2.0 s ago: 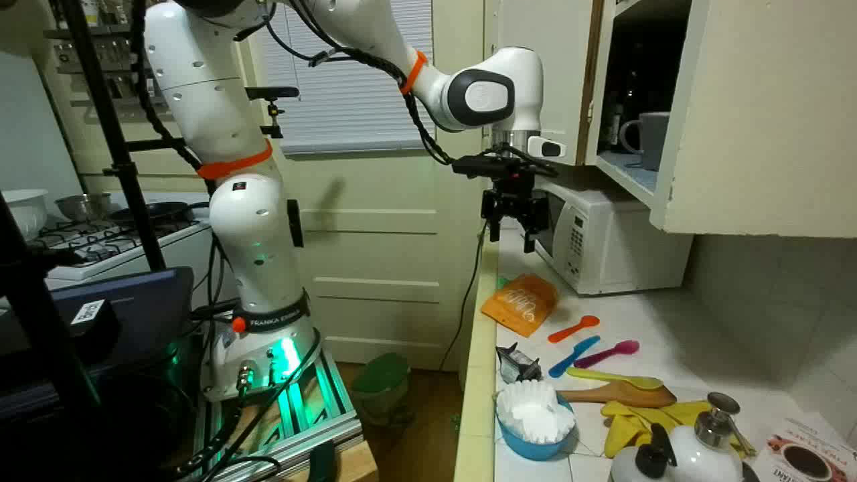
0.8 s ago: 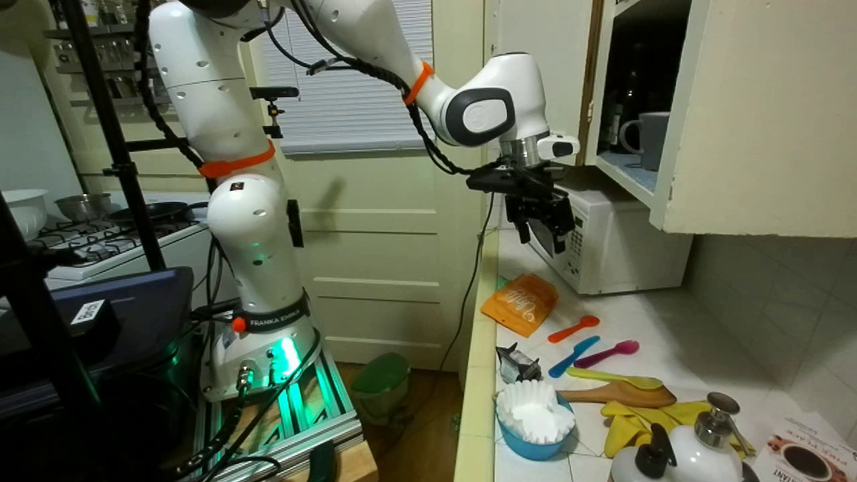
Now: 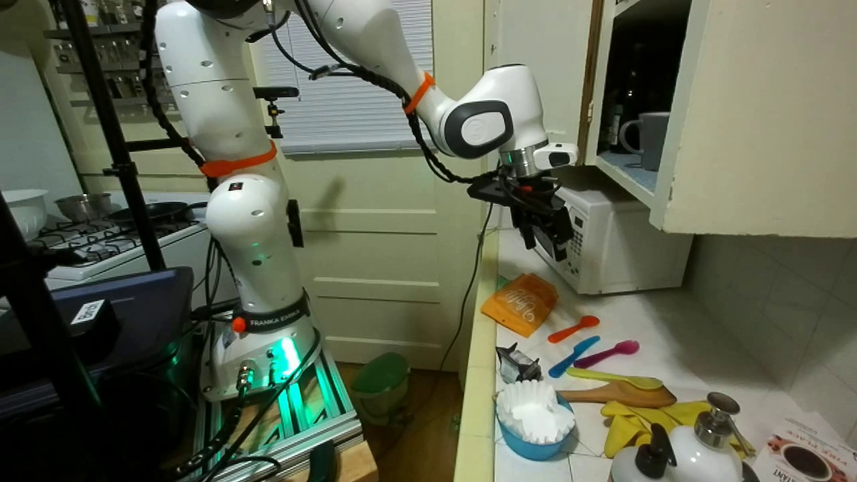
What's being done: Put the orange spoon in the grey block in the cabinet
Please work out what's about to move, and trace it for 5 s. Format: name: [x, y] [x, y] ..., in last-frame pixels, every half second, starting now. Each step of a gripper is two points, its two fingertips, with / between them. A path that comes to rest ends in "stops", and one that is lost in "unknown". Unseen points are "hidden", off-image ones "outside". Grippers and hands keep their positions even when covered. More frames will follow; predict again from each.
gripper: [561, 259]/[532, 249] [560, 259]/[535, 245] [560, 276]/[542, 257] [555, 300]/[528, 285] [560, 294]/[534, 279] [578, 299]/[549, 285] [579, 322]/[547, 307] [581, 313]/[552, 300] [589, 326]/[561, 313] [586, 329]/[573, 323] [583, 328]/[578, 325]

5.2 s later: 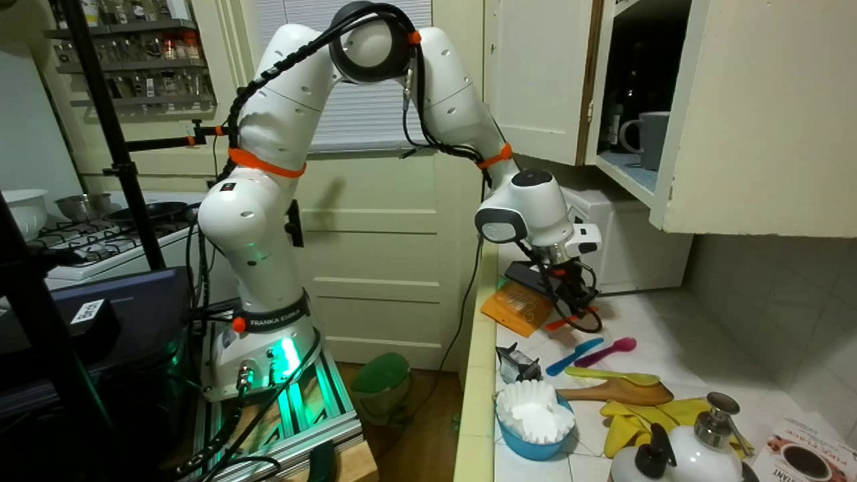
orange plastic spoon: [570, 317] [541, 303] [512, 288] [486, 271] [503, 216] [510, 158] [512, 145] [513, 139] [526, 112] [542, 69] [549, 47]
gripper: [581, 316]/[576, 313] [569, 292]/[564, 290] [530, 290]/[524, 287] [500, 266]/[494, 263] [509, 214]/[503, 212] [517, 156]/[512, 153] [518, 144]/[512, 141] [518, 141]/[513, 138] [529, 113]/[524, 111] [554, 72]/[548, 69] [532, 23]/[526, 24]

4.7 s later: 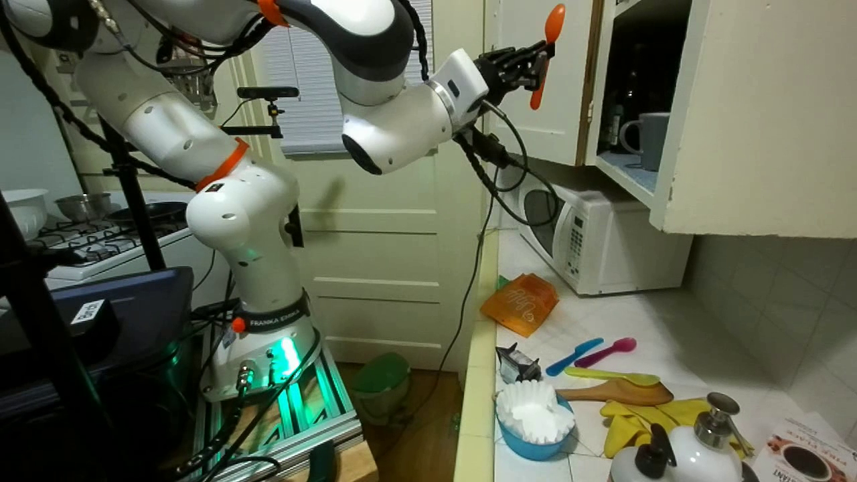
orange plastic spoon: [546, 54] [550, 43] [554, 33] [558, 24] [562, 25] [567, 27] [570, 43] [580, 46] [564, 12] [555, 8] [551, 18]
gripper: [550, 51]/[544, 50] [527, 16]/[521, 18] [536, 2]/[531, 6] [557, 22]/[551, 26] [557, 24]/[551, 27] [562, 21]/[556, 25] [567, 33]/[561, 38] [578, 38]/[573, 43] [562, 6]/[557, 13] [553, 1]/[549, 10] [546, 20]/[542, 28]

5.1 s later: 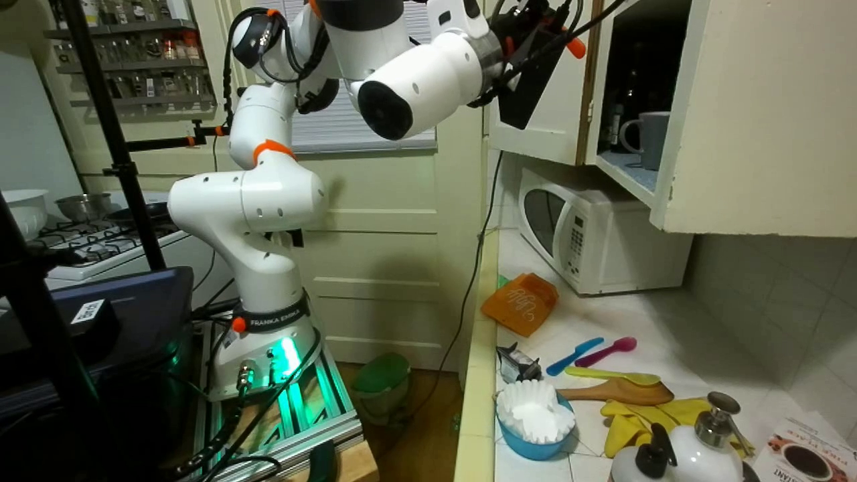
orange plastic spoon: [550, 21] [565, 40] [565, 40] [573, 30] [578, 15] [585, 29] [606, 52] [626, 74] [637, 74] stops
gripper: [550, 20]/[546, 29] [567, 42]/[563, 50] [568, 42]/[564, 50] [572, 31]/[568, 39] [578, 20]/[574, 29] [582, 40]/[579, 48] [609, 67]/[605, 74] [628, 73]/[624, 81] [637, 69]/[633, 77] stops

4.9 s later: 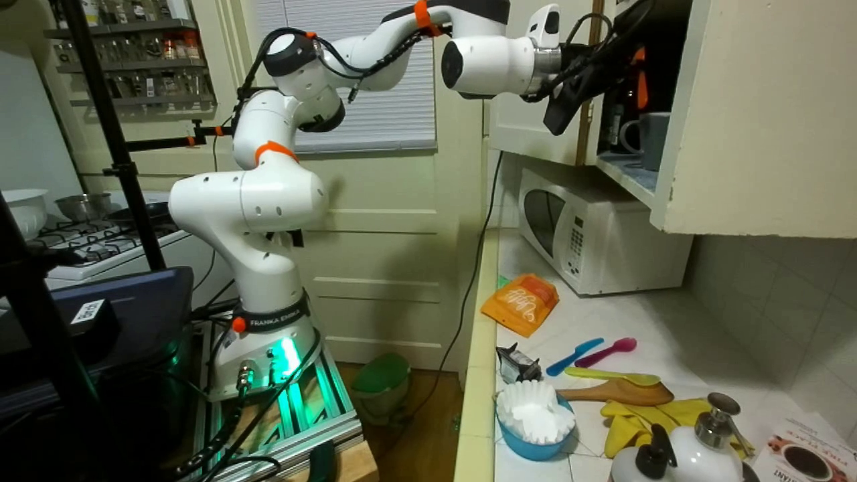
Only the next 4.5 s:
orange plastic spoon: [641, 76] [646, 75] [654, 85] [662, 96] [669, 105] [670, 108] stops
gripper: [641, 73]/[637, 79] [646, 70]/[641, 76] [644, 86]/[640, 92] [659, 98]/[654, 104] [681, 108]/[667, 120] [691, 95]/[657, 125] [702, 55]/[664, 92] [681, 34]/[642, 75] [630, 35]/[590, 80] outside/[500, 56]

